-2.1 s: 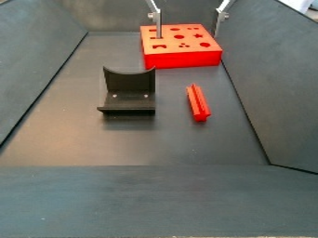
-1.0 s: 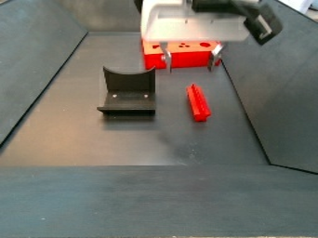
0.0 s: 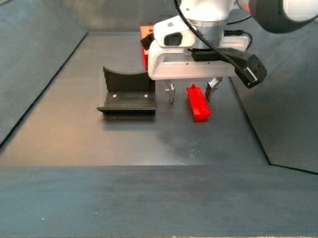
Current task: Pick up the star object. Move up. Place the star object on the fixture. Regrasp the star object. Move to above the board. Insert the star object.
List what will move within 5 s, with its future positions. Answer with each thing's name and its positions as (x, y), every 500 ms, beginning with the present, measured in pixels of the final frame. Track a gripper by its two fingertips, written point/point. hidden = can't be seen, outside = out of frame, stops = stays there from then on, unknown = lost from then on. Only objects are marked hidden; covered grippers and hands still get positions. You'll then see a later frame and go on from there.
red star-shaped peg: (198, 102) (196, 103) (199, 102) (199, 97) (202, 81) (207, 57) (212, 33) (198, 39) (175, 53) (151, 52) (130, 37)
gripper: (173, 100)/(205, 98) (183, 99)/(197, 98) (185, 99)/(199, 98) (185, 92)/(199, 91) (187, 78)/(203, 77) (190, 57)/(206, 57) (194, 29)/(212, 29) (184, 39)/(203, 40) (164, 52)/(184, 53) (146, 60)/(167, 61) (121, 29)/(140, 30)

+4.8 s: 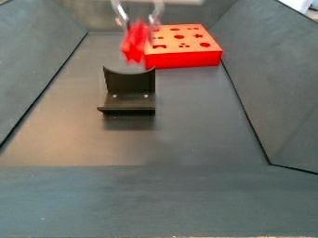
red star-shaped peg: (135, 42) (123, 30) (126, 32) (128, 34) (131, 68) (129, 85) stops
gripper: (130, 42)/(150, 44) (116, 25)/(136, 26) (117, 21)/(137, 23) (118, 25)/(137, 25) (121, 56)/(138, 54) (120, 74)/(136, 73) (111, 74)/(146, 73) (105, 52)/(143, 50) (102, 26)/(143, 24) (105, 7)/(146, 3) (104, 10)/(145, 5)

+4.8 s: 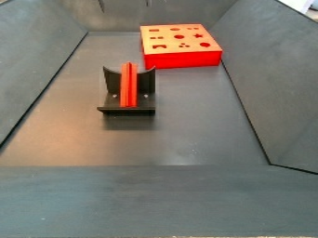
red star-shaped peg: (129, 85) (129, 85) (129, 85) (129, 85) (129, 85) (129, 85) (129, 85) (129, 85) (130, 84) (133, 79) (140, 58)
gripper: (104, 9)/(145, 4) (104, 11)/(146, 5) (104, 10)/(147, 6) (104, 8)/(148, 6) (103, 6)/(148, 4) (107, 26)/(150, 23) (112, 55)/(151, 52) (114, 76)/(150, 73) (113, 81)/(149, 78) (126, 76)/(142, 74) (131, 54)/(149, 51)

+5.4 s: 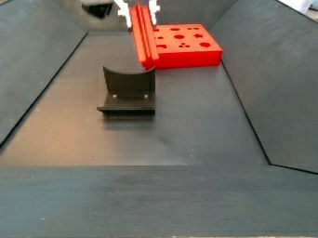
red star-shaped peg: (144, 36) (150, 8) hidden hidden hidden hidden hidden (195, 1) (198, 6) (200, 13) (201, 17)
gripper: (133, 31)/(153, 29) outside outside outside outside outside outside outside outside (195, 7)/(206, 9) (195, 11)/(206, 12)

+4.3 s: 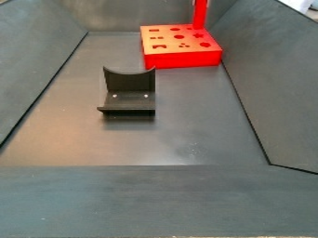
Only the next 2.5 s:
red star-shaped peg: (200, 11) (200, 16) (201, 20) (201, 24) (199, 26) (193, 29)
gripper: (195, 3)/(206, 5) (195, 9)/(206, 11) (195, 14)/(206, 16) (196, 18)/(207, 20) (193, 21)/(204, 23) (186, 25)/(197, 27)

